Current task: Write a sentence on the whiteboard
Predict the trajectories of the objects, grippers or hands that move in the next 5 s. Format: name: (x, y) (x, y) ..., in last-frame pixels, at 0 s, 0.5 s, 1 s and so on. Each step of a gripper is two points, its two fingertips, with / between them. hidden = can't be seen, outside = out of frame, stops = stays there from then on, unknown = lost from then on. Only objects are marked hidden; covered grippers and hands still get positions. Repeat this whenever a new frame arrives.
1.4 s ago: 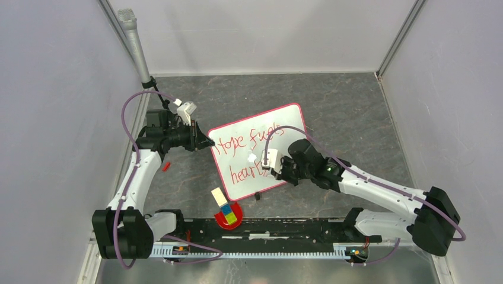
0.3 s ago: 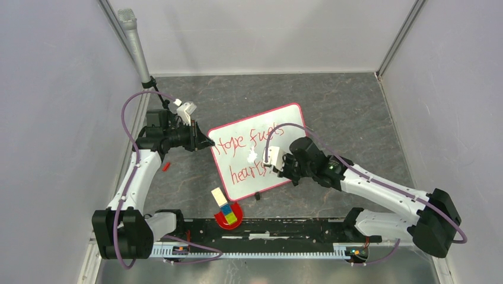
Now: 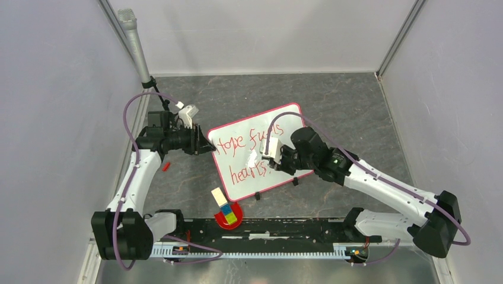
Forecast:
white marker pen: hidden hidden hidden (303, 113) (303, 114) (303, 113) (300, 111) (293, 120) (285, 144) hidden hidden
red marker cap: (167, 166) (167, 166) (167, 166) (167, 166) (167, 166) hidden (177, 147) (217, 127) (251, 139) hidden hidden
robot's left gripper: (210, 146)/(215, 148) (191, 129)/(203, 133) (154, 152)/(167, 155) (157, 161)/(167, 165) (162, 165)/(170, 169) (166, 170)/(167, 170) (171, 151)/(171, 151) (216, 131)/(216, 131) (247, 142)/(247, 142) (252, 148)/(252, 148) (253, 150)/(253, 150)
robot's right gripper: (271, 164)/(271, 163) (273, 133)/(274, 131) (297, 115)/(298, 114) (304, 112)/(305, 111) (305, 113)/(306, 112) (304, 112)/(305, 111) (303, 109)/(303, 108) (296, 117)/(296, 116) (286, 143)/(286, 142) (281, 146)/(281, 145) (280, 145)/(280, 144)

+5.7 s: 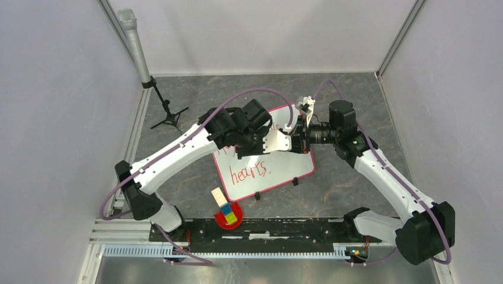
white marker pen: hidden hidden hidden hidden (275, 151) (273, 153) (280, 132) (272, 138) (270, 142) (269, 146) (261, 142)
red marker cap: hidden hidden hidden hidden (260, 152) (258, 155) (266, 133) (258, 139) (256, 143) (255, 148) (247, 146)
robot's left gripper: (253, 152)/(253, 152) (252, 153)/(252, 153) (259, 155)/(259, 155) (259, 154)/(259, 155) (255, 155)/(255, 155) (254, 158)/(254, 158) (258, 130)/(261, 145) (249, 125)/(254, 143) (254, 142)/(255, 150) (255, 152)/(256, 152) (252, 152)/(252, 153)
robot's right gripper: (277, 146)/(277, 145) (276, 148)/(276, 147) (274, 151)/(274, 150) (274, 150)/(274, 149) (269, 151)/(269, 150) (267, 154)/(267, 153) (280, 130)/(280, 129) (271, 135)/(271, 134) (267, 140)/(267, 139) (263, 146)/(263, 145) (262, 145)/(261, 144)

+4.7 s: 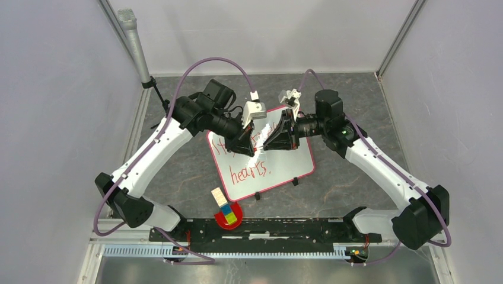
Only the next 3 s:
white marker pen: (269, 147) (255, 139) (206, 132) (175, 152) (178, 162) stops
red marker cap: (254, 149) (242, 145) (196, 144) hidden (171, 177) (167, 176) (167, 176)
robot's left gripper: (255, 154)/(255, 154) (248, 148)/(248, 149) (202, 146)/(202, 146) (168, 163)/(168, 163) (169, 174)/(171, 174) (166, 174)/(175, 176) (143, 137)/(163, 140)
robot's right gripper: (263, 147)/(263, 145) (263, 141)/(263, 136) (280, 124)/(285, 108) (289, 128)/(295, 111) (297, 137)/(306, 122) (298, 138)/(308, 123) (322, 122)/(335, 108)

